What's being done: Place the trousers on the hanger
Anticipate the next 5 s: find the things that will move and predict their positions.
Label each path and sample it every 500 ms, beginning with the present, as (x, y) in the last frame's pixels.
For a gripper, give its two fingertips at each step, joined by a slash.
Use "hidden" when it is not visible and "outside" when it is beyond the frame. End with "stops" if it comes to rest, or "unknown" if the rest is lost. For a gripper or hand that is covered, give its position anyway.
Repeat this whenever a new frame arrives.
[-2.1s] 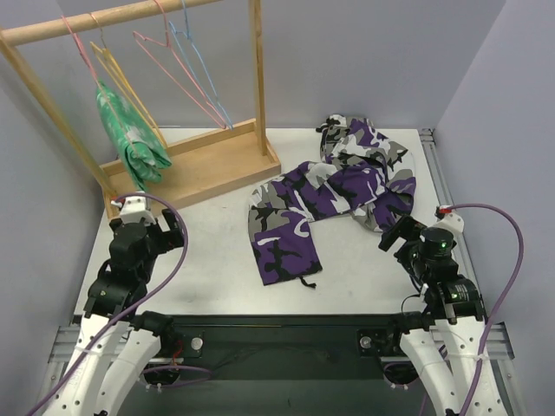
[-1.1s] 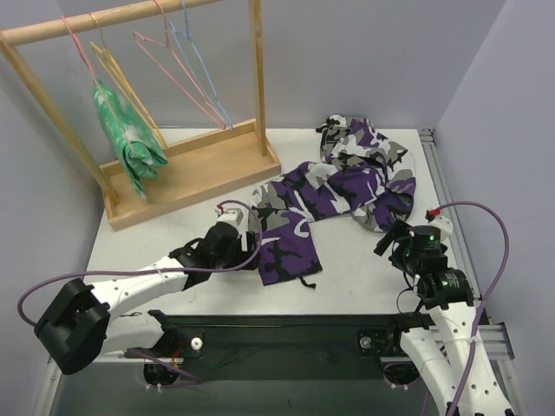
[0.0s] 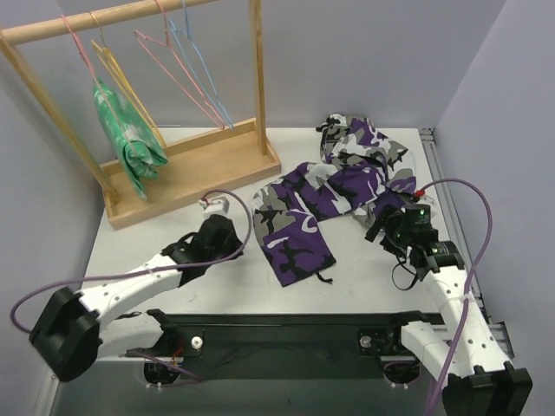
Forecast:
purple camouflage trousers: (336, 194) (336, 194) (336, 194) (336, 194) (335, 192) (321, 194) (301, 206) (284, 214) (271, 242) (271, 244) (267, 246)
left gripper: (242, 253)/(233, 245) (240, 259)/(232, 227) (290, 246)/(281, 236) (298, 263)/(288, 250) (270, 249)/(267, 246) (214, 240)/(212, 237) (183, 237)/(180, 235) (160, 225)/(157, 223) (154, 226)/(151, 224) (161, 222)/(151, 219) (228, 234)/(223, 211)
right gripper: (368, 239)/(385, 249) (358, 219)/(377, 229) (358, 225)/(377, 235) (358, 230)/(378, 239) (356, 233)/(376, 242) (356, 214)/(373, 223) (349, 217)/(364, 223) (327, 225)/(334, 228) (316, 226)/(333, 231) (317, 226)/(335, 231) (342, 226)/(347, 228)

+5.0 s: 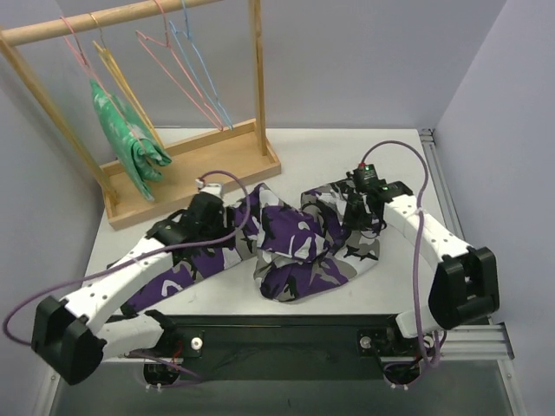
purple camouflage trousers: (267, 246) (277, 239) (298, 224) (299, 224) (291, 229) (287, 236) (283, 242) stops
left gripper: (234, 235)/(230, 211) (276, 221)/(269, 206) (287, 174)/(278, 172) (229, 155)/(214, 159) (177, 175)/(160, 180) (184, 214)/(166, 209) (193, 245)/(176, 228) (203, 250)/(189, 231) (206, 248)/(194, 234) (202, 241)/(195, 234) (183, 234)/(179, 231)
right gripper: (344, 226)/(349, 228) (349, 230)/(353, 232) (322, 252)/(326, 255) (272, 270)/(276, 272) (235, 281)/(240, 283) (258, 263)/(271, 264) (306, 236)/(327, 241) (366, 222)/(386, 240) (370, 225)/(389, 247) (374, 224)/(388, 242) (383, 222)/(387, 227)

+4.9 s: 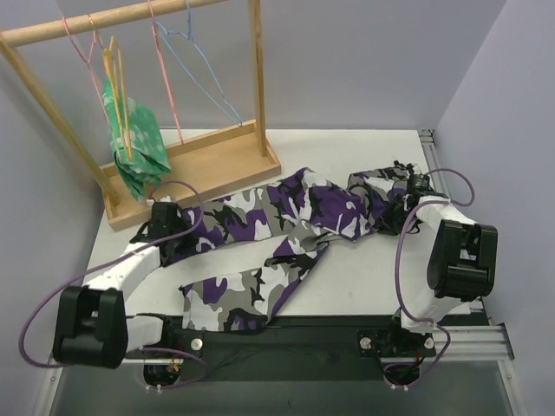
purple camouflage trousers: (283, 242) (283, 243) (299, 248) (309, 238) (309, 240) (309, 240) (309, 241) (308, 242) (306, 243) (305, 243) (306, 227)
left gripper: (189, 237)/(186, 233) (162, 225)/(160, 223) (178, 239)/(174, 235) (186, 240)/(175, 221) (229, 286)/(223, 259) (254, 287)/(249, 258) (260, 292)/(256, 284) (252, 296)/(249, 291) (243, 299)/(241, 295) (239, 298)/(236, 295) (208, 252)/(204, 249)
right gripper: (378, 228)/(382, 232) (400, 206)/(403, 209) (408, 201)/(412, 205) (381, 179)/(398, 187) (365, 214)/(385, 223) (367, 232)/(386, 239) (357, 237)/(377, 244) (327, 250)/(346, 257) (307, 244)/(326, 250) (305, 247)/(323, 252) (321, 227)/(328, 229)

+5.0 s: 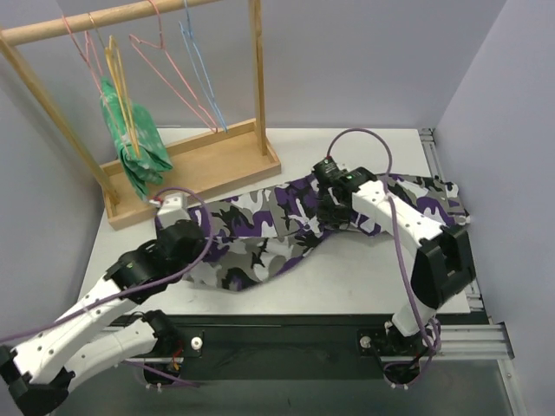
left gripper: (205, 248)/(201, 244) (195, 258)/(191, 255) (195, 265)/(190, 258) (195, 267)/(187, 254) (192, 265)/(185, 256) (184, 252)/(180, 247) (162, 234)/(159, 230) (175, 238)/(168, 228) (189, 235)/(181, 224) (191, 232)/(185, 220) (191, 233)/(187, 223)
right gripper: (323, 224)/(329, 227) (334, 248)/(339, 250) (336, 258)/(341, 260) (334, 259)/(339, 260) (334, 257)/(339, 259) (334, 247)/(339, 248) (344, 250)/(349, 253) (339, 264)/(344, 266) (333, 266)/(338, 268) stops

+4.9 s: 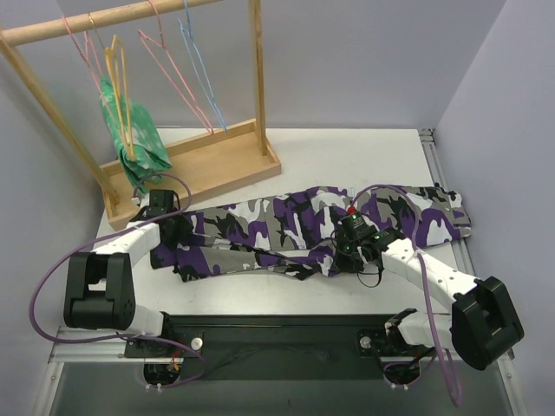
purple camouflage trousers: (307, 233) (307, 233) (307, 233) (307, 234) (307, 234) (307, 234) (306, 222) (303, 218) (303, 220) (307, 229) (310, 237)
left gripper: (191, 235)/(186, 224) (191, 227)/(188, 218) (194, 230)/(191, 226) (193, 233)/(190, 229) (193, 238)/(189, 235) (188, 237)/(185, 233) (168, 211)/(166, 208) (163, 187)/(161, 185) (164, 181)/(163, 178) (179, 199)/(177, 196) (193, 220)/(192, 217)
right gripper: (335, 270)/(340, 271) (335, 270)/(340, 272) (335, 270)/(340, 272) (335, 271)/(340, 272) (335, 271)/(340, 273) (334, 265)/(339, 267) (334, 228)/(338, 231) (340, 208)/(344, 211) (339, 227)/(343, 230) (339, 245)/(353, 253) (343, 251)/(368, 264)

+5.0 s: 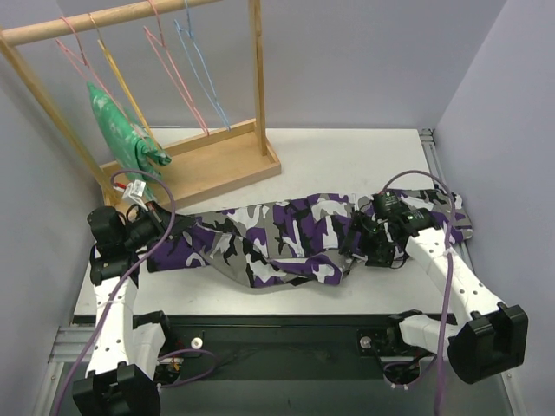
purple camouflage trousers: (310, 237) (308, 234) (307, 231) (298, 224) (286, 214) (278, 208) (289, 211) (293, 211) (293, 210) (293, 207) (290, 205)
left gripper: (194, 221)/(193, 218) (175, 196)/(173, 193) (162, 180)/(160, 176) (151, 179)/(149, 176) (138, 195)/(136, 191) (138, 223)/(137, 220) (137, 226)/(135, 222) (137, 226)/(135, 223) (136, 225)/(134, 221) (136, 227)/(134, 223) (131, 224)/(129, 220)
right gripper: (342, 251)/(367, 264) (379, 241)/(400, 265) (406, 236)/(421, 261) (413, 230)/(421, 242) (408, 186)/(412, 191) (382, 146)/(397, 162) (412, 178)/(425, 196) (421, 201)/(438, 227) (420, 198)/(433, 222) (419, 194)/(427, 206) (421, 185)/(425, 190)

